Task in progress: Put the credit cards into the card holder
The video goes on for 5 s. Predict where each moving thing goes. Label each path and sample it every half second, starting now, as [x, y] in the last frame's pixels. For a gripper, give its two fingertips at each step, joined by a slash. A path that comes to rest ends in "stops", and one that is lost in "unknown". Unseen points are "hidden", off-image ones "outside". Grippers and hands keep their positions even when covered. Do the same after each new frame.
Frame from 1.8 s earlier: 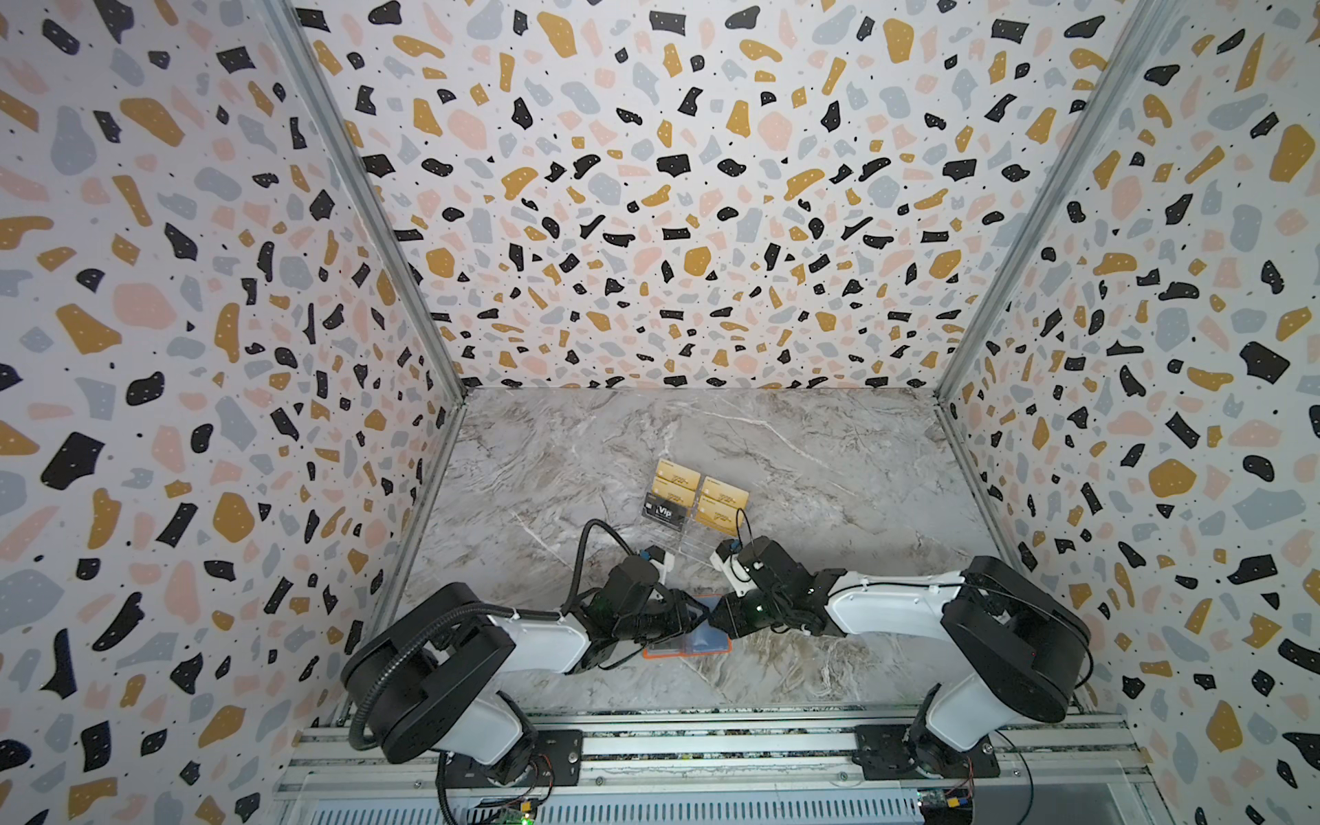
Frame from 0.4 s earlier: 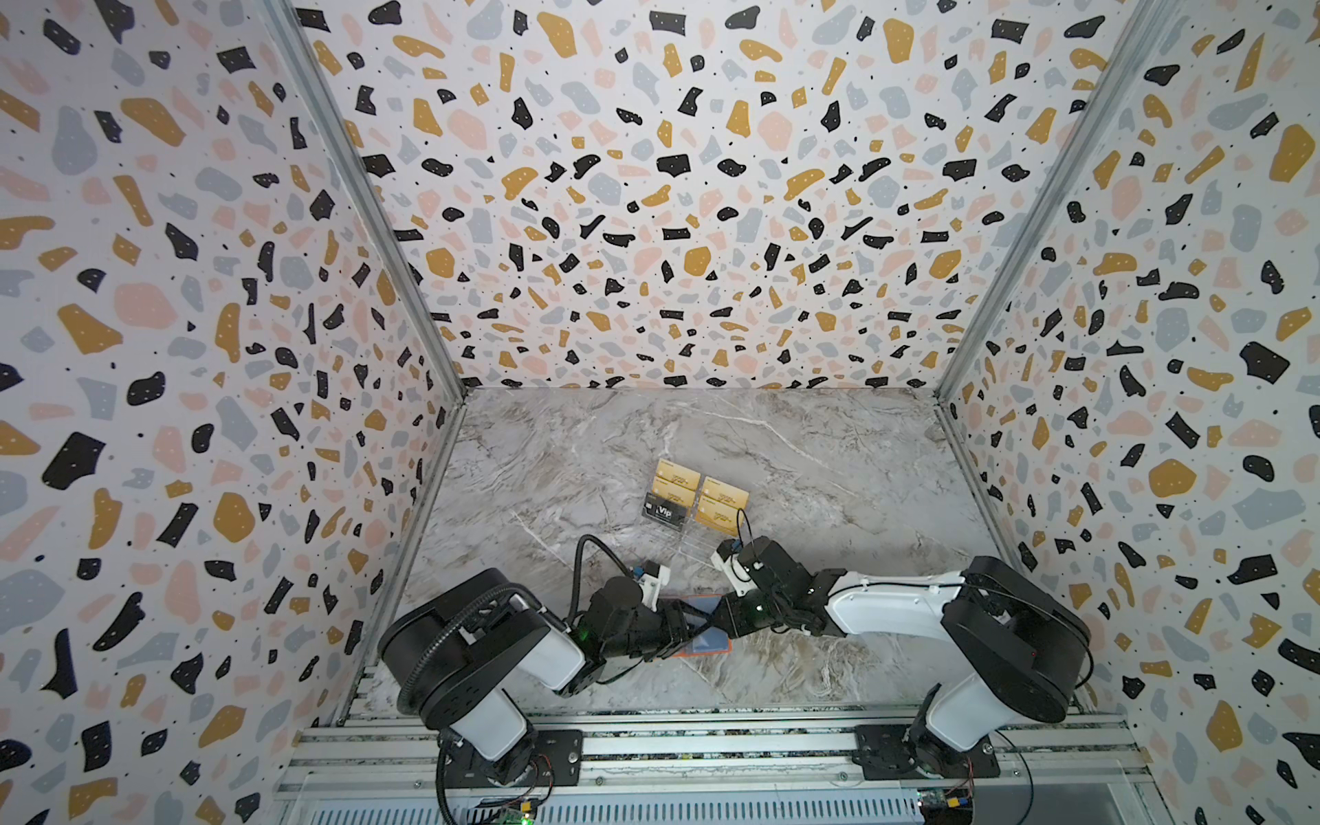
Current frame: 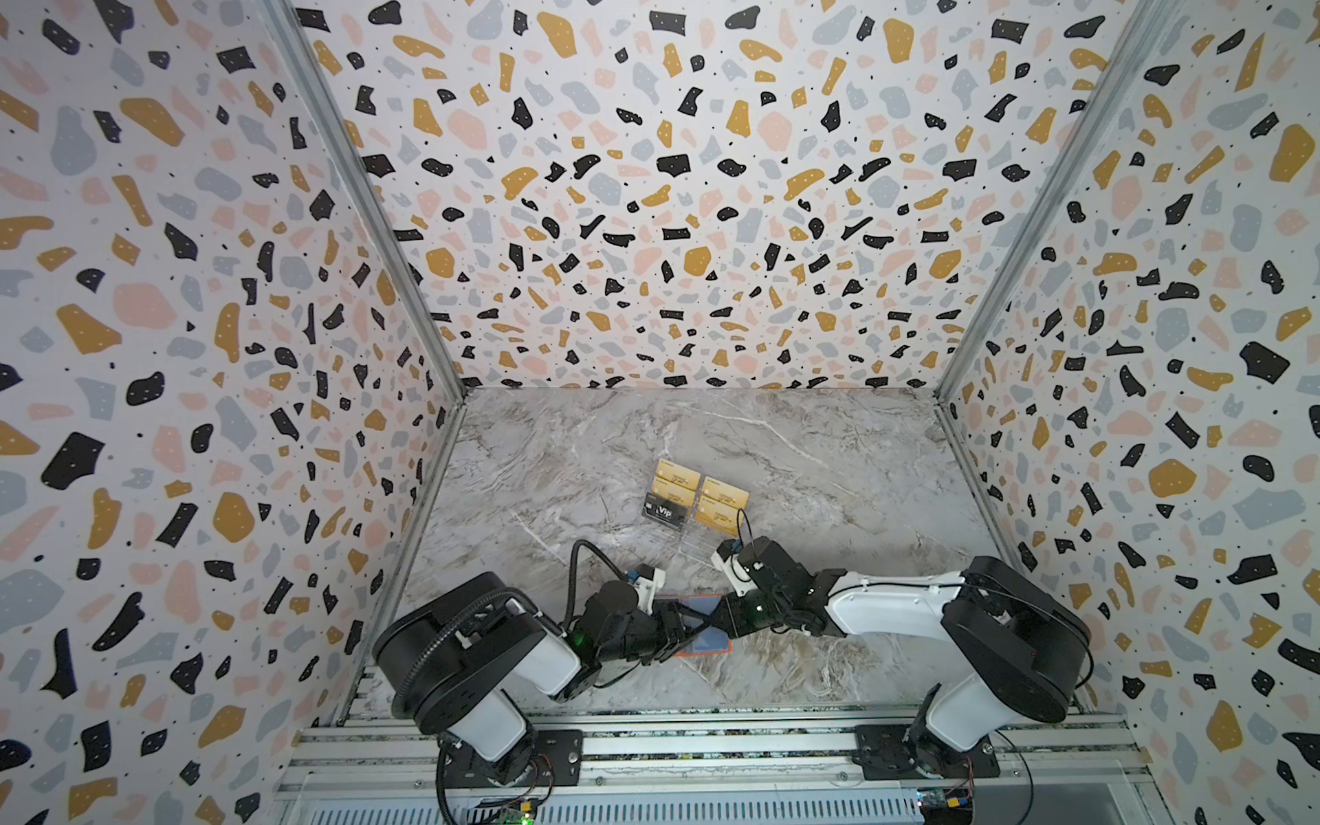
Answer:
robot's left gripper: [698, 633]/[710, 623] [703, 624]/[711, 615] [705, 620]/[705, 619] [703, 618]/[703, 618] [701, 621]/[702, 620] [692, 624]/[710, 611] [660, 622]/[683, 614] [646, 612]/[659, 605] [656, 623]/[665, 619] stops
robot's right gripper: [709, 619]/[712, 618] [710, 618]/[713, 617] [720, 612]/[723, 611] [721, 612]/[724, 612] [710, 615]/[713, 614] [705, 617]/[708, 617] [694, 625]/[697, 624] [675, 635]/[677, 633] [672, 632]/[675, 630] [651, 536]/[659, 531] [650, 506]/[658, 500]

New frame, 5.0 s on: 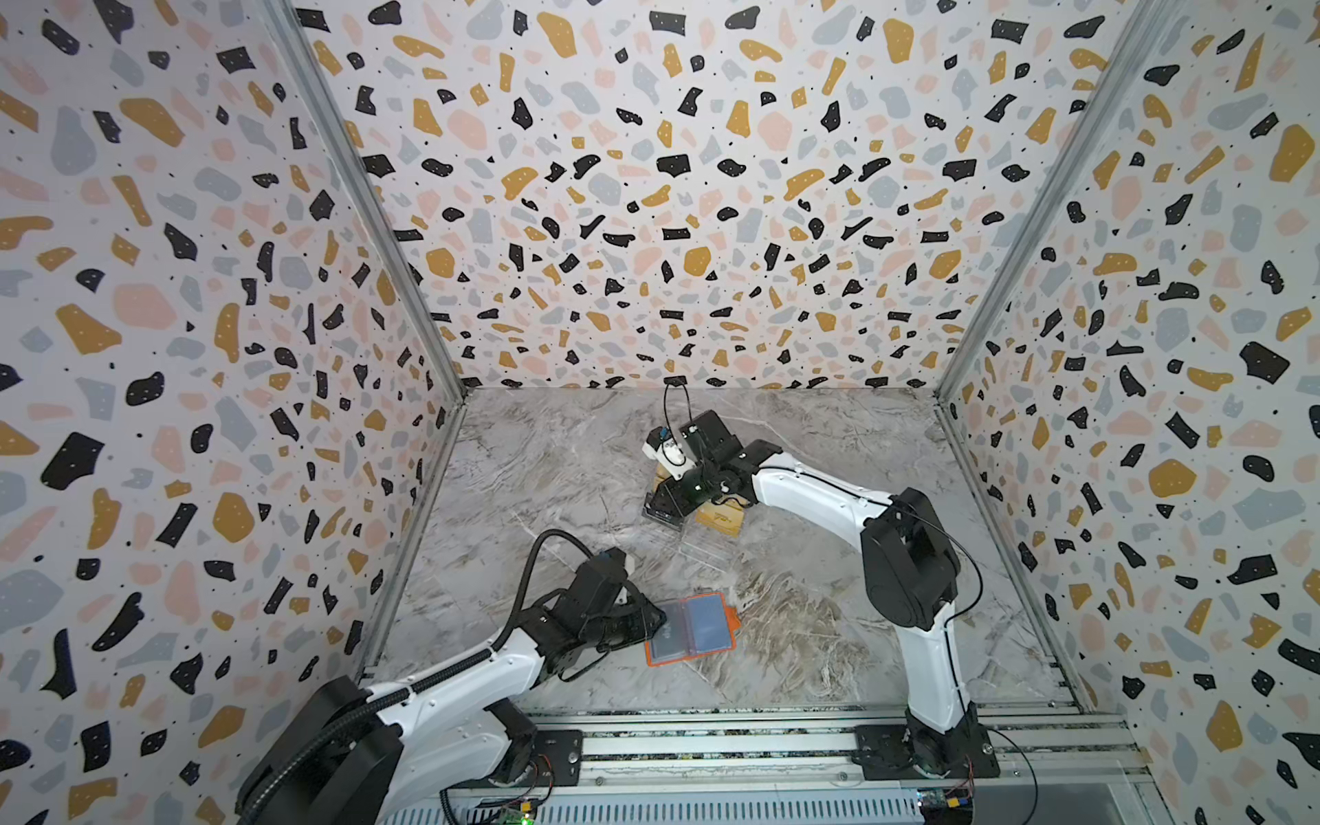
black credit card: [664, 511] [664, 511] [664, 511] [662, 511] [664, 509] [662, 497] [693, 534] [699, 595] [701, 622] stops
robot's right gripper: [650, 506]/[658, 500] [654, 500]/[664, 492] [657, 509]/[667, 501] [654, 508]/[659, 503] [658, 510]/[659, 509] [656, 496]/[656, 496] [690, 532]/[690, 532] [709, 602]/[709, 602] [701, 612]/[702, 612] stops

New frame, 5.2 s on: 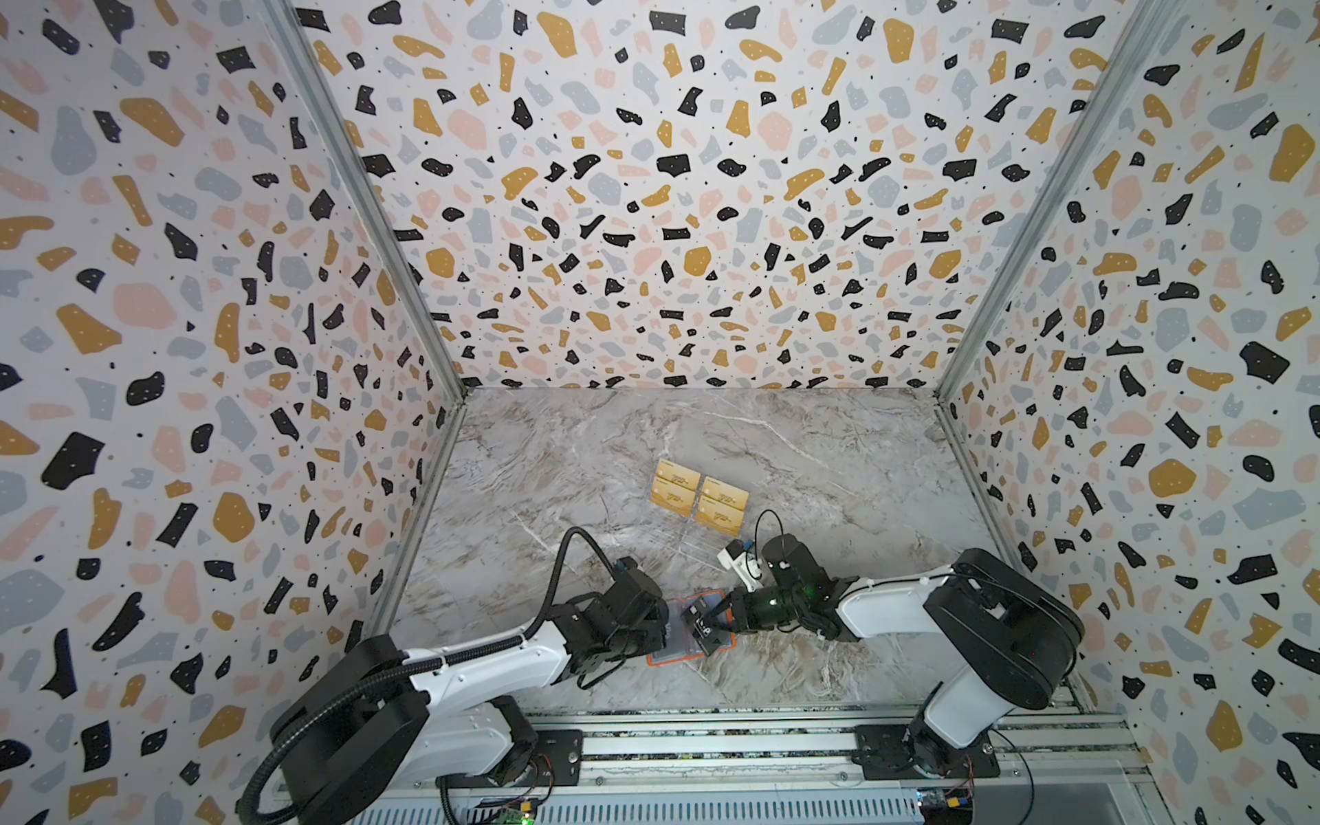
black credit card: [701, 627] [700, 627] [695, 624] [691, 621] [689, 619] [686, 620] [682, 621] [681, 623] [677, 624] [671, 626] hidden
robot's right gripper: [705, 620]/[705, 620] [702, 622]/[702, 622] [696, 619]/[697, 619] [693, 614]/[693, 614] [691, 614]/[691, 614] [688, 616]/[688, 616] [686, 621]/[691, 622] [686, 625]/[700, 624] [676, 634]/[690, 632] [663, 635]/[677, 631] [655, 642]/[669, 636]

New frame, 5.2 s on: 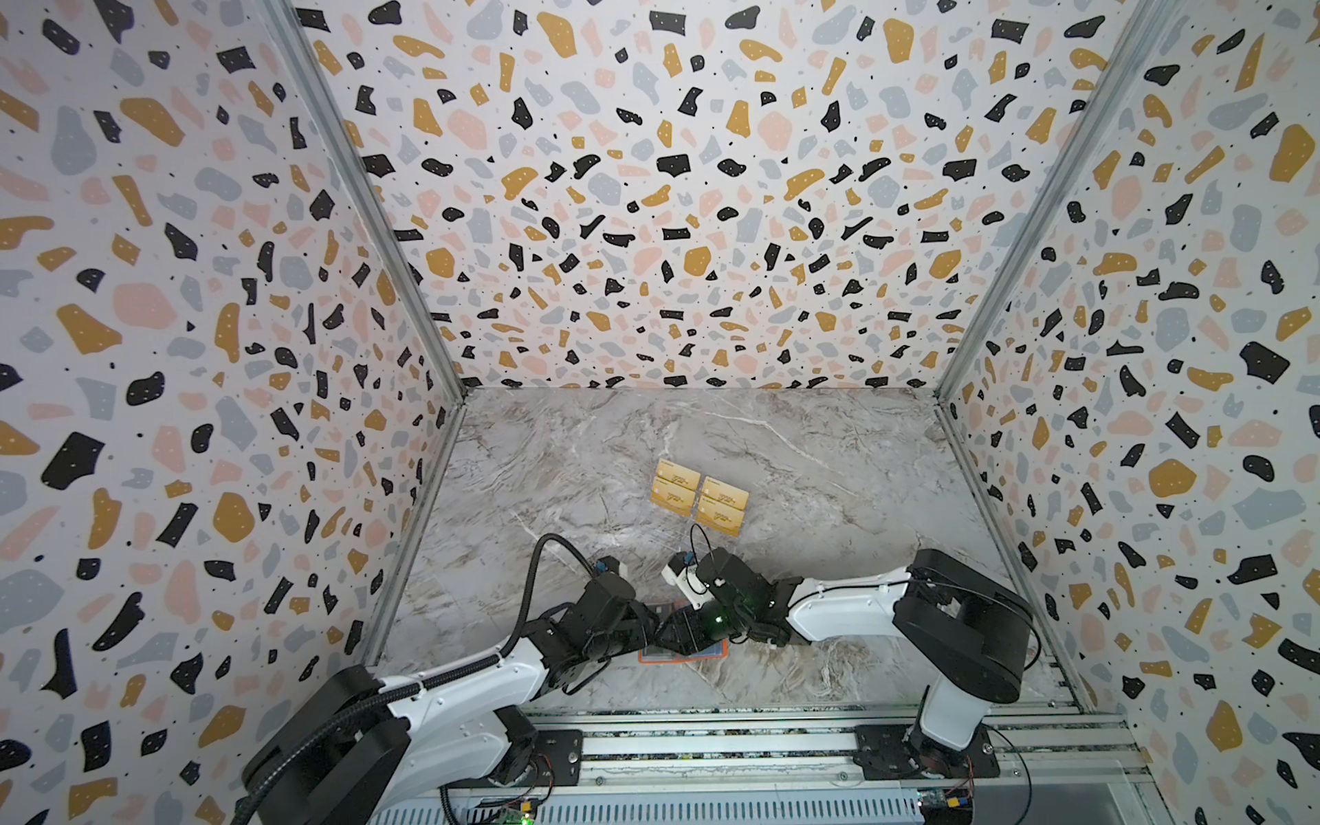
robot's left gripper: [642, 627]/[659, 622] [643, 629]/[660, 624] [644, 623]/[663, 617] [631, 603]/[650, 600] [679, 620]/[696, 617] [690, 621]/[706, 618] [691, 625]/[708, 622] [694, 627]/[709, 622] stops
robot's right gripper: [654, 643]/[668, 636] [657, 643]/[674, 635] [669, 636]/[690, 625] [714, 578]/[725, 574] [704, 624]/[709, 622] [714, 625]/[719, 623] stops

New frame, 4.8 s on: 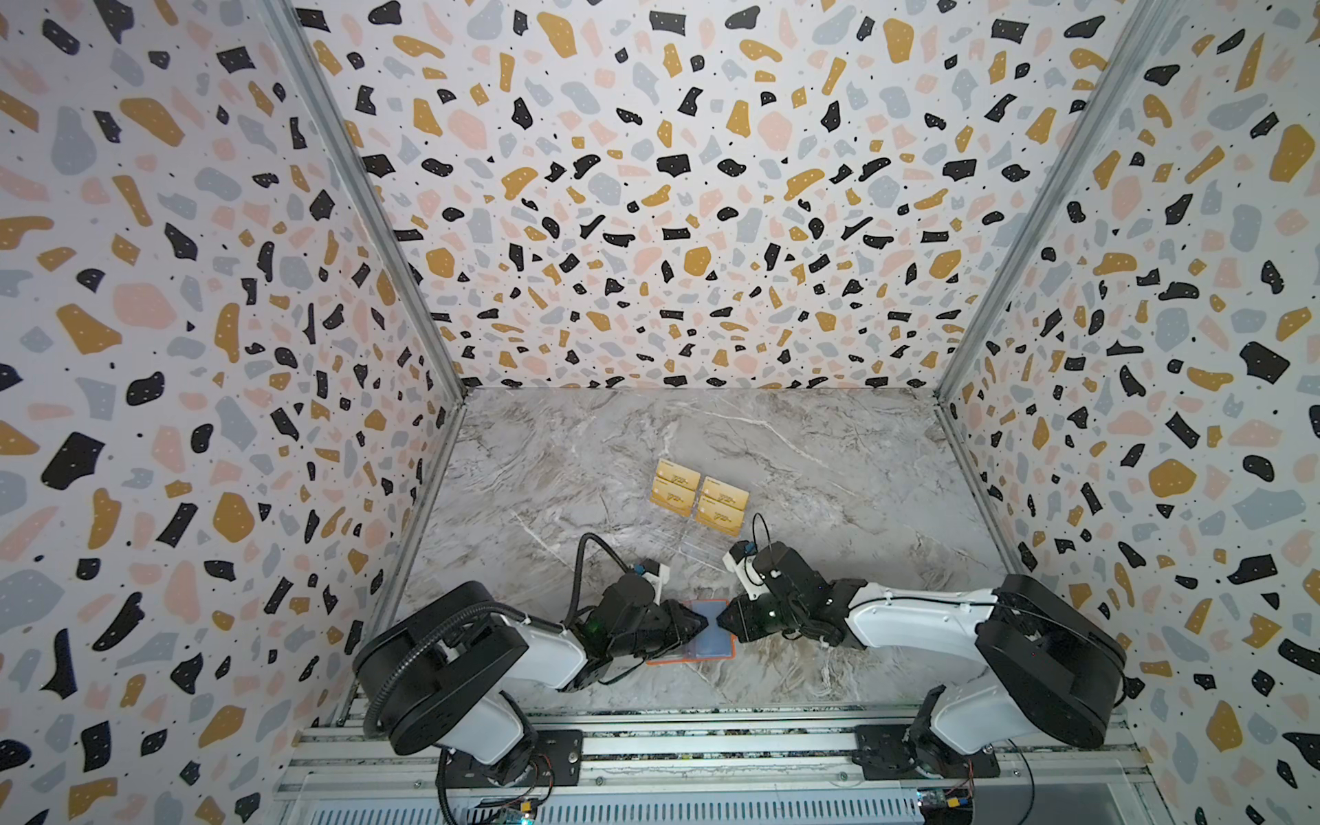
robot's left gripper: [701, 627]/[707, 624] [702, 625]/[702, 625] [699, 627]/[699, 627] [699, 628]/[699, 628] [691, 630]/[707, 622] [664, 613]/[691, 604] [639, 598]/[659, 593] [655, 620]/[666, 618] [671, 642]/[681, 641] [666, 641]/[679, 640] [672, 618]/[686, 617]
robot's right gripper: [717, 621]/[721, 619] [718, 617]/[722, 616] [727, 615]/[731, 614] [717, 627]/[720, 626] [710, 629]/[714, 628] [702, 620]/[706, 619] [681, 614]/[685, 612] [678, 624]/[683, 622] [680, 615]/[685, 613] [699, 525]/[707, 522] [703, 494]/[711, 489]

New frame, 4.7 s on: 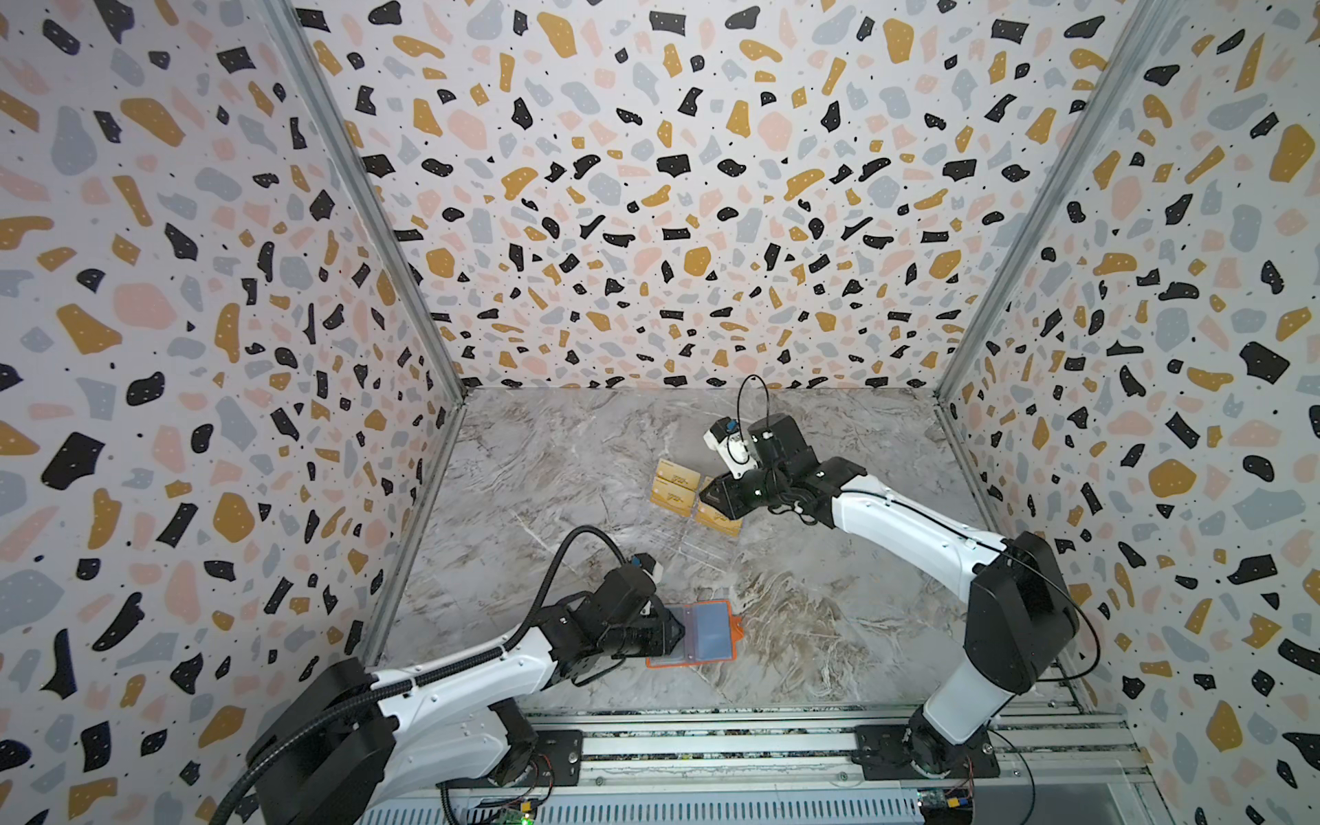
gold credit card: [718, 516] [718, 516] [718, 516] [716, 511] [714, 513] [712, 532] [710, 554] [713, 618] [707, 632] stops
robot's left gripper: [670, 632]/[684, 632] [671, 618]/[686, 616] [669, 616]/[684, 615] [668, 616]/[683, 615] [666, 616]/[681, 614] [664, 611]/[680, 609] [650, 603]/[665, 599] [655, 614]/[666, 612] [666, 617]/[671, 616] [662, 627]/[665, 627] [662, 628]/[664, 628]
robot's right gripper: [700, 497]/[708, 493] [707, 499]/[717, 492] [708, 507]/[718, 499] [704, 511]/[709, 507] [706, 506]/[706, 505] [705, 502]/[705, 502] [707, 518]/[707, 518] [719, 614]/[720, 614] stops

